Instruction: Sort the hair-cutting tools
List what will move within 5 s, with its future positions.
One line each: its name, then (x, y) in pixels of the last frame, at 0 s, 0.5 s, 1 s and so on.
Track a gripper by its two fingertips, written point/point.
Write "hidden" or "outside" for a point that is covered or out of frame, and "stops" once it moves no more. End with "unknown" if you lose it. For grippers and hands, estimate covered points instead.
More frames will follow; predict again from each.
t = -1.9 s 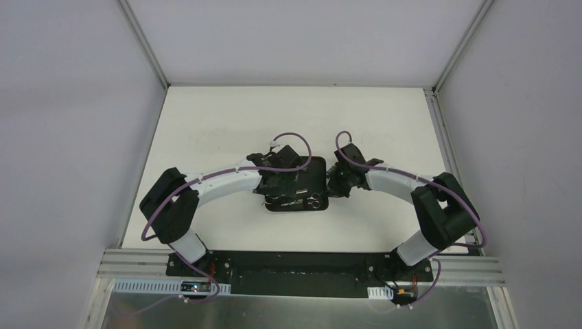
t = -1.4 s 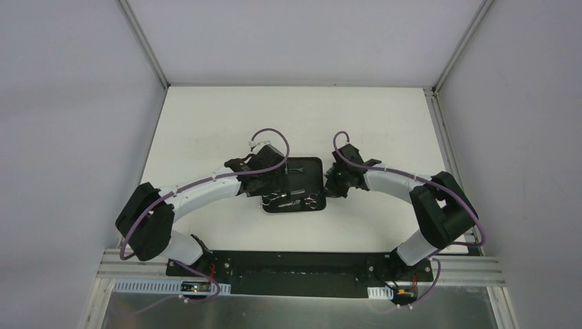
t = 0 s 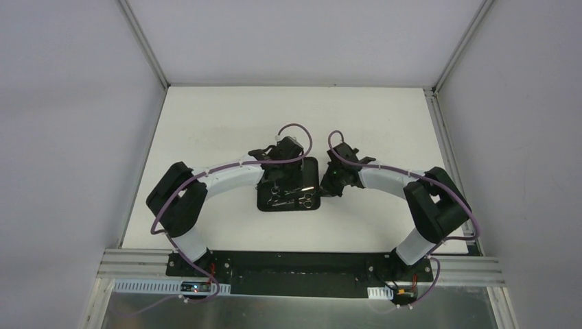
black zip case: (288, 184) (287, 183) (286, 183) (279, 181) (273, 179) stops
black comb: (345, 160) (345, 160) (345, 160) (345, 160) (345, 160) (345, 160) (345, 160) (342, 163) (341, 189) (340, 202) (340, 202)
silver thinning scissors: (293, 191) (291, 191) (290, 191) (281, 188) (274, 186) stops
silver cutting scissors: (293, 202) (292, 201) (291, 201) (278, 199) (269, 197) stops
robot's left gripper: (291, 187)/(304, 186) (272, 183)/(291, 179) (246, 194)/(265, 187) (233, 190)/(253, 182) (193, 170)/(223, 162) (184, 184)/(214, 178) stops
robot's right gripper: (316, 194)/(316, 194) (315, 194)/(315, 194) (318, 192)/(324, 195) (286, 199)/(296, 201) (326, 156)/(347, 166) (344, 152)/(360, 163) (338, 155)/(349, 164) (336, 166)/(341, 169) (339, 200)/(339, 200) (339, 185)/(351, 189) (335, 182)/(347, 186)

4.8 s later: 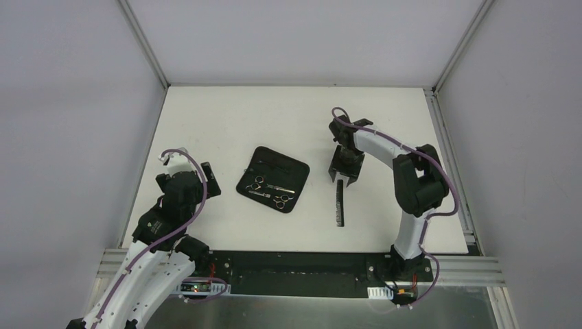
black comb: (340, 202) (340, 202) (339, 201) (337, 201) (332, 195) (313, 184) (288, 176) (274, 179) (278, 188) stops
robot's left gripper: (182, 184)/(212, 177) (182, 184)/(212, 178) (182, 184)/(212, 177) (183, 184)/(212, 177) (183, 184)/(212, 178) (199, 184)/(227, 180) (213, 190)/(238, 182) (208, 193)/(233, 183) (206, 195)/(231, 184) (214, 186)/(239, 178) (230, 171)/(254, 168)
robot's right gripper: (336, 180)/(348, 184) (336, 183)/(346, 186) (336, 183)/(345, 185) (338, 182)/(342, 183) (335, 175)/(339, 176) (313, 161)/(317, 161) (276, 159)/(279, 158) (263, 172)/(266, 169) (255, 181)/(264, 171) (285, 176)/(300, 171) (299, 201)/(313, 201)

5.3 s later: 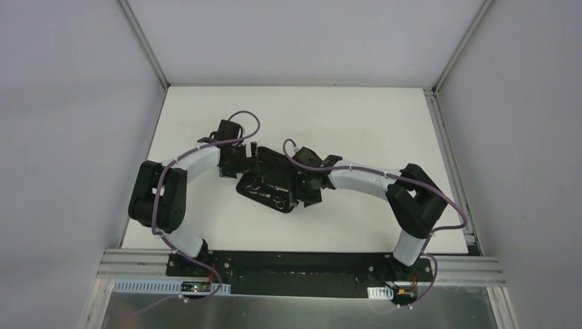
black zip case: (273, 179) (273, 179) (276, 181) (276, 181) (276, 181) (276, 185) (275, 190) (275, 194) (274, 194) (276, 194) (281, 195)
robot's left gripper: (236, 175)/(259, 172) (243, 175)/(265, 171) (245, 176)/(267, 171) (235, 180)/(256, 171) (239, 197)/(252, 188) (246, 201)/(255, 194) (251, 198)/(258, 192) (246, 200)/(255, 191) (239, 167)/(252, 158) (249, 177)/(252, 175) (261, 206)/(265, 205)
robot's right gripper: (290, 205)/(304, 205) (275, 196)/(289, 196) (283, 194)/(297, 192) (299, 171)/(314, 169) (287, 160)/(301, 159) (288, 164)/(293, 164) (276, 189)/(280, 187) (269, 204)/(275, 201) (269, 204)/(275, 202) (275, 202)/(282, 198) (296, 181)/(309, 175)

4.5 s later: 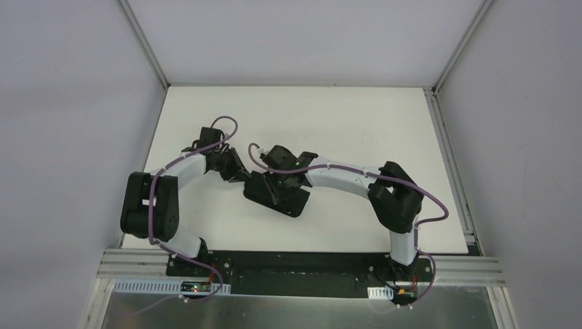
black zip case: (276, 195) (282, 195) (287, 195) (289, 195) (289, 194) (283, 190) (275, 184) (277, 184) stops
robot's left gripper: (249, 179)/(252, 177) (260, 208)/(266, 206) (253, 174)/(273, 171) (268, 184)/(286, 183) (272, 189)/(289, 189) (262, 186)/(279, 183) (256, 186)/(268, 181) (264, 187)/(275, 183) (267, 187)/(278, 183) (260, 181)/(273, 177) (270, 185)/(275, 185)
robot's right gripper: (276, 201)/(284, 197) (296, 180)/(310, 175) (299, 180)/(316, 173) (303, 175)/(326, 182) (303, 182)/(317, 193) (296, 180)/(301, 184) (277, 167)/(283, 170) (283, 168)/(298, 174) (286, 176)/(301, 184) (288, 178)/(296, 183) (289, 178)/(296, 183)

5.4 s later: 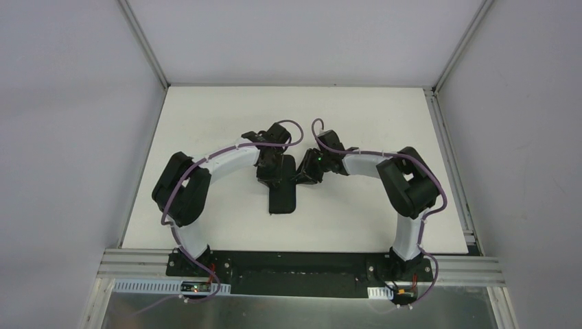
robot's right gripper: (291, 180)/(296, 183) (293, 181)/(295, 183) (292, 182)/(293, 183) (292, 182)/(293, 183) (301, 189)/(307, 191) (287, 217)/(296, 214) (274, 220)/(282, 216) (277, 216)/(283, 213) (278, 215)/(284, 212) (279, 214)/(284, 212) (283, 210)/(283, 210)

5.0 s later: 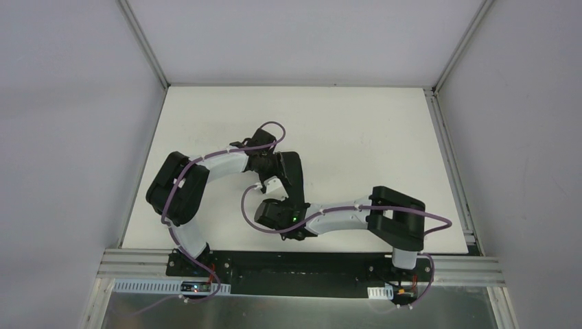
black zip case: (290, 181) (290, 181) (290, 181) (289, 180) (288, 180) (287, 179) (286, 178) (286, 178) (285, 177) (279, 169) (277, 169)
robot's left gripper: (277, 190)/(288, 186) (277, 190)/(287, 185) (277, 189)/(287, 185) (276, 188)/(285, 184) (276, 188)/(285, 184) (276, 188)/(285, 184) (275, 187)/(284, 183) (274, 187)/(284, 183) (267, 183)/(284, 179) (235, 187)/(254, 174) (248, 191)/(257, 178)
robot's right gripper: (283, 210)/(283, 210) (295, 214)/(295, 214) (294, 215)/(294, 215) (309, 219)/(310, 218) (287, 218)/(304, 212) (284, 211)/(295, 208) (289, 207)/(292, 206) (301, 205)/(301, 205) (299, 204)/(299, 204) (269, 198)/(269, 198) (260, 196)/(260, 196)

